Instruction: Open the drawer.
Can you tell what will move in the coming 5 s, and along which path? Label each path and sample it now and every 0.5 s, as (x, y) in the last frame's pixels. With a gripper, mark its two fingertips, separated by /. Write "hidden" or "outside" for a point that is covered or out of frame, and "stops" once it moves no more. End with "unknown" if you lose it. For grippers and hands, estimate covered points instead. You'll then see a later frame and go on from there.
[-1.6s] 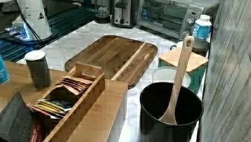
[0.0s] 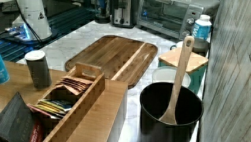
black robot gripper: (101, 15)/(107, 8) (88, 30)/(98, 22) (80, 42)/(92, 33) (81, 49)/(91, 39) (78, 56)/(88, 45) (69, 63)/(82, 52) (67, 68)/(82, 58) (68, 72)/(84, 64) (68, 75)/(87, 69) (70, 78)/(88, 72) (71, 79)/(88, 71)

